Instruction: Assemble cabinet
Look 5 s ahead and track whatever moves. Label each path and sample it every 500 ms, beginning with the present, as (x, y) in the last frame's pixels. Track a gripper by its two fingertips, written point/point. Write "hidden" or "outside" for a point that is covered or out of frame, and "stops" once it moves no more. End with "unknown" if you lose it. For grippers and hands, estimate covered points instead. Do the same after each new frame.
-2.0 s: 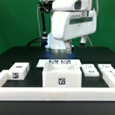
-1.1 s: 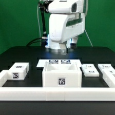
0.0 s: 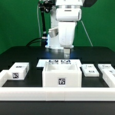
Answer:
white cabinet body: (62, 75) (62, 75) (62, 75) (62, 75) (62, 75) (62, 75) (60, 74) (64, 75) (74, 78) (87, 80) (92, 80)
gripper: (67, 57)/(68, 53) (69, 59)/(67, 55) (69, 60)/(67, 56) (69, 67)/(69, 62) (68, 70)/(68, 64) (68, 67)/(68, 67) (68, 67)/(68, 67) (69, 67)/(69, 67) (78, 69)/(78, 69) (91, 71)/(91, 71) (94, 72)/(94, 71)

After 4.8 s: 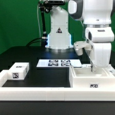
white cabinet door: (108, 70) (108, 70) (108, 70) (108, 70) (108, 70) (108, 70) (108, 70) (109, 71) (109, 71) (105, 68) (98, 63)
gripper: (94, 72)/(94, 71) (95, 74)/(93, 70) (96, 75)/(92, 69) (96, 75)/(91, 68) (95, 62)/(92, 57) (106, 63)/(101, 58) (109, 69)/(105, 63) (109, 70)/(107, 67) (108, 69)/(108, 68) (107, 68)/(107, 67) (93, 59)/(92, 59)

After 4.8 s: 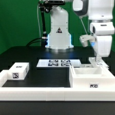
white cabinet door: (99, 63) (96, 62) (93, 61) (91, 60) (93, 62) (94, 64) (96, 66) (100, 70) (101, 72) stops
gripper: (98, 61)/(98, 61) (92, 58)/(91, 57) (90, 57)/(90, 57) (91, 58)/(90, 58) (92, 59)/(92, 58) (95, 63)/(94, 62) (96, 64)/(95, 64) (99, 68)/(99, 68) (100, 70)/(99, 69) (102, 68)/(100, 65) (100, 59)/(97, 54)

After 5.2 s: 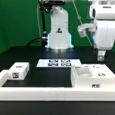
white cabinet door: (90, 70) (90, 70) (90, 70) (90, 70) (90, 70) (90, 70) (90, 70) (90, 70) (89, 70) (88, 70) (85, 68)
gripper: (100, 60)/(97, 54) (99, 60)/(96, 54) (90, 57)/(89, 52) (87, 58)/(87, 53) (86, 65)/(87, 58) (85, 69)/(87, 62) (87, 69)/(88, 62) (91, 68)/(92, 64) (88, 69)/(89, 64) (88, 69)/(88, 66) (88, 67)/(88, 67)

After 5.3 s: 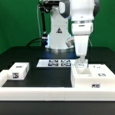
white cabinet door: (81, 64) (80, 63) (78, 61) (75, 61) (70, 62) (68, 61) (78, 58) (79, 58) (79, 58) (79, 59) (79, 60)
gripper: (83, 63)/(83, 62) (81, 60)/(81, 60) (79, 58)/(78, 57) (77, 56)/(77, 55) (70, 59)/(70, 59) (69, 58)/(69, 57) (78, 55)/(78, 55) (79, 55)/(79, 55) (79, 55)/(79, 55) (80, 56)/(80, 55) (79, 57)/(79, 56)

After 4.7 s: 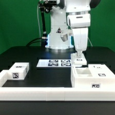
white cabinet door: (79, 59) (79, 60) (80, 62) (81, 64) (82, 66) (83, 68) (83, 70) (84, 71) stops
gripper: (79, 56)/(79, 56) (80, 57)/(80, 57) (81, 58)/(80, 58) (80, 59)/(80, 59) (81, 60)/(81, 59) (82, 64)/(82, 63) (82, 65)/(82, 65) (84, 69)/(84, 68) (84, 70)/(83, 68) (87, 61)/(84, 56) (85, 60)/(83, 55)

